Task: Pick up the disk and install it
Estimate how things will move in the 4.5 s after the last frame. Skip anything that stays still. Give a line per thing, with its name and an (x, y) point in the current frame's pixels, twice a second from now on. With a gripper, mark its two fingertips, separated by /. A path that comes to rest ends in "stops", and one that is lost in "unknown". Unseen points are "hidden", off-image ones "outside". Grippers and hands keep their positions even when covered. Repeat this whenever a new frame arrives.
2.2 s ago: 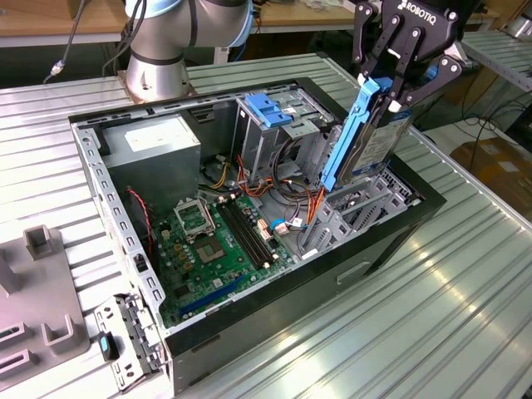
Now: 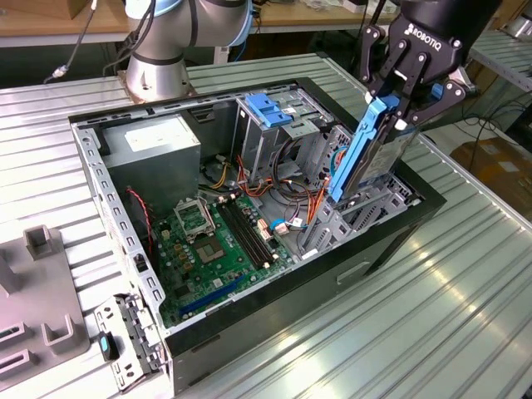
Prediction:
hard disk in blue caddy: (381, 143) (378, 148) (377, 152) (376, 153) (375, 155) (373, 157) (369, 165) (361, 180) (352, 195) (344, 211)
gripper: (372, 123)/(388, 137) (369, 129)/(385, 143) (369, 132)/(384, 145) (368, 134)/(383, 147) (367, 137)/(382, 151) (365, 140)/(380, 154) (364, 143)/(378, 156) (364, 142)/(379, 156) (366, 137)/(381, 151) (366, 136)/(382, 151)

